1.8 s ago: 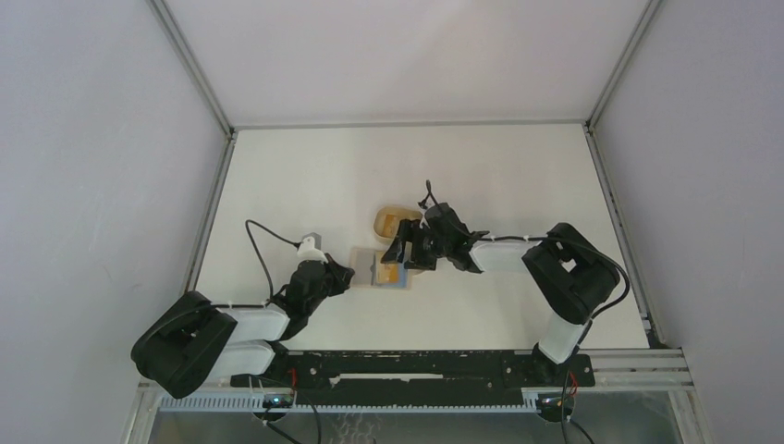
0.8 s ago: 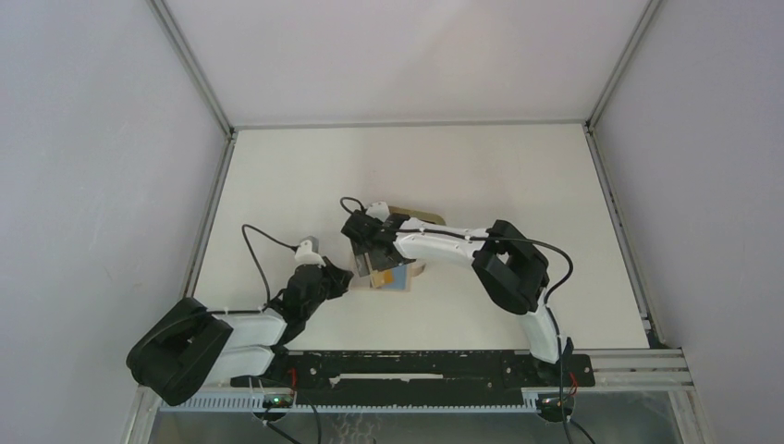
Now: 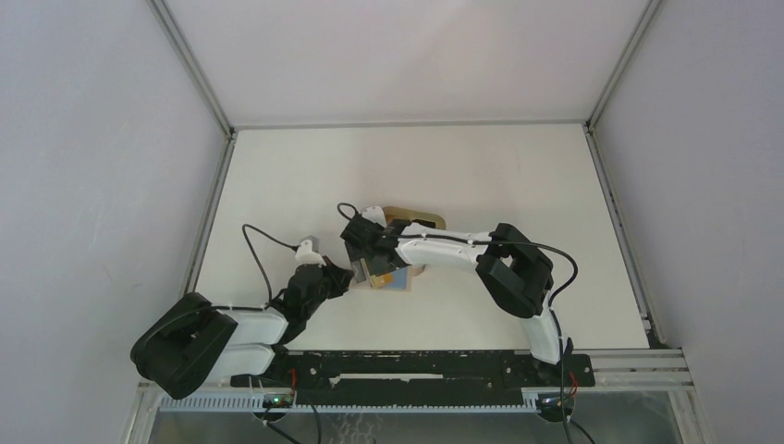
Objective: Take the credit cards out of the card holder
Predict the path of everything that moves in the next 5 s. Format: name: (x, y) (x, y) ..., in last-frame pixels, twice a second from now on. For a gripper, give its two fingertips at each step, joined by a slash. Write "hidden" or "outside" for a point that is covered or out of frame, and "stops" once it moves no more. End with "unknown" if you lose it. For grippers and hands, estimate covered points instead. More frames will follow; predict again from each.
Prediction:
orange credit card: (381, 278) (382, 277) (381, 277) (381, 277) (381, 277) (382, 269) (388, 254) (395, 230) stops
robot's right gripper: (366, 275)/(396, 265) (364, 278)/(394, 267) (366, 275)/(394, 265) (370, 274)/(390, 266) (372, 273)/(389, 266) (372, 266)/(390, 259) (374, 255)/(392, 250) (385, 216)/(403, 218) (383, 223)/(400, 228) (389, 221)/(406, 227) (386, 218)/(408, 226)

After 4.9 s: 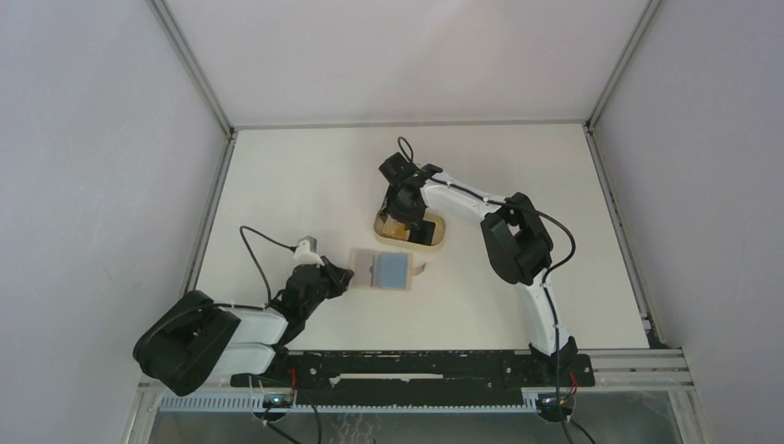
robot's right gripper: (388, 220)/(407, 226) (385, 218)/(409, 226) (378, 203)/(410, 209) (390, 256)/(422, 252) (395, 256)/(426, 252) (409, 268)/(434, 267) (418, 270)/(421, 270) (419, 269)/(419, 269) (410, 268)/(410, 268) (403, 269)/(403, 269) (401, 270)/(401, 270)

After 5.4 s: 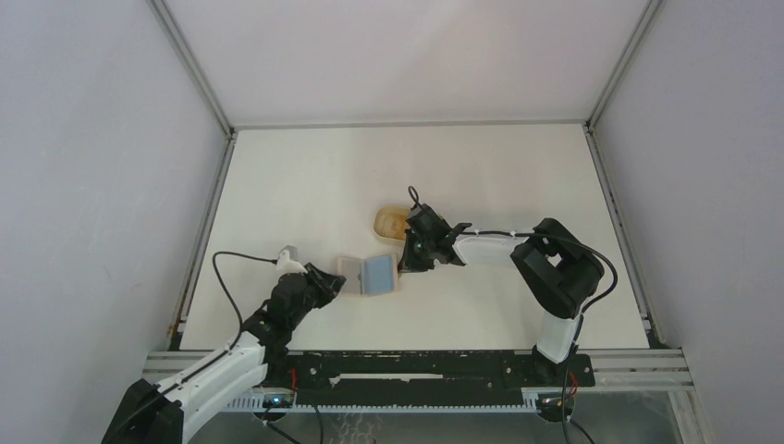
robot's right gripper: (400, 270)/(400, 270) (399, 270)/(399, 270) (398, 271)/(398, 271) (398, 271)/(398, 271) (392, 270)/(408, 270) (367, 244)/(392, 243) (353, 255)/(379, 254) (347, 258)/(372, 256) (341, 265)/(366, 261) (347, 272)/(372, 266) (379, 282)/(404, 274)

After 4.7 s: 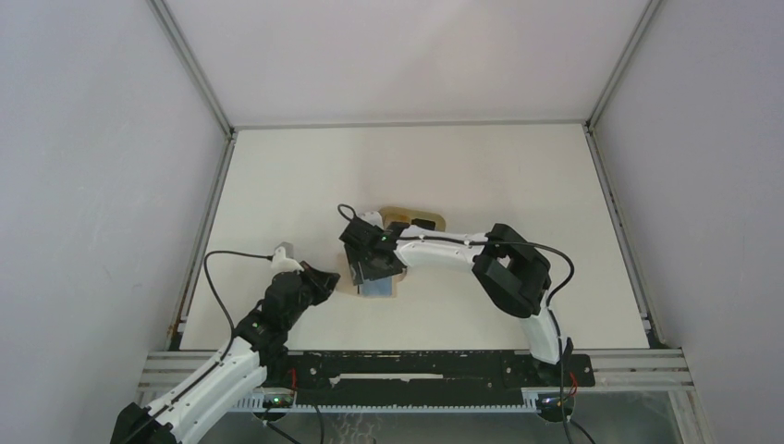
tan card holder with blue sleeves: (368, 276) (368, 276) (370, 273) (374, 268) (376, 276) (375, 277) (375, 277) (380, 275) (390, 258) (396, 241) (396, 232)
black credit card: (352, 275) (352, 275) (356, 271) (363, 263) (362, 273) (360, 274) (360, 274) (366, 270) (376, 253) (386, 237) (390, 230)
robot's left gripper: (336, 275)/(336, 275) (337, 274)/(337, 274) (344, 270)/(344, 270) (351, 258)/(351, 258) (350, 269)/(350, 269) (347, 273)/(349, 272) (349, 275)/(349, 275) (354, 272)/(354, 272) (365, 252)/(365, 252) (375, 237)/(375, 237) (376, 230)/(376, 230)
robot's right gripper: (361, 281)/(386, 274) (396, 268)/(422, 261) (366, 263)/(389, 255) (369, 246)/(387, 244) (375, 278)/(392, 277) (375, 282)/(392, 282) (374, 283)/(391, 283) (377, 276)/(394, 276) (390, 251)/(404, 248) (394, 246)/(407, 242) (395, 238)/(403, 235)

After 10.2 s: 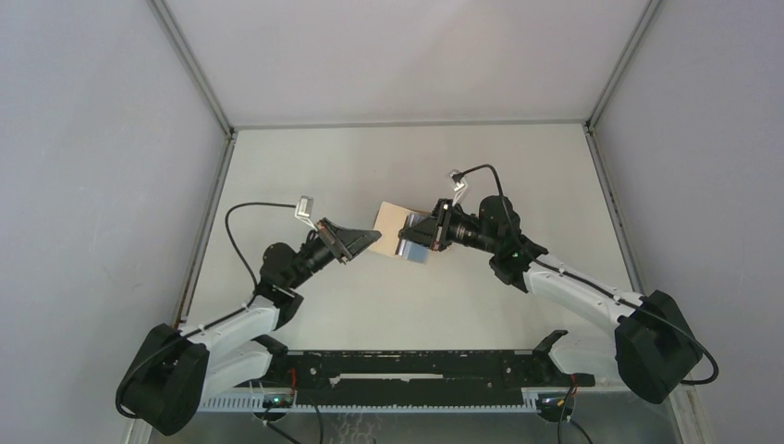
tan card holder with blue sleeves: (402, 232) (398, 233) (389, 233) (380, 242) (377, 265) (391, 288) (391, 288) (391, 286) (391, 284) (384, 281) (379, 278)
black credit card: (396, 232) (400, 236) (408, 242) (419, 239) (428, 220) (433, 225) (434, 228) (427, 226) (424, 232) stops
robot's left gripper: (379, 232)/(379, 232) (379, 235)/(379, 235) (365, 224)/(365, 224) (362, 233)/(362, 233) (363, 259)/(363, 259) (364, 280)/(364, 280) (364, 278)/(364, 278) (363, 278)/(363, 278) (362, 278)/(362, 278) (360, 274)/(360, 274) (346, 278)/(346, 278)
robot's right gripper: (399, 235)/(399, 235) (403, 240)/(403, 240) (413, 255)/(413, 255) (431, 245)/(431, 245) (437, 219)/(437, 219) (441, 225)/(441, 225) (443, 230)/(443, 230) (434, 225)/(434, 225) (432, 234)/(432, 234) (430, 223)/(440, 224) (405, 255)/(416, 253)

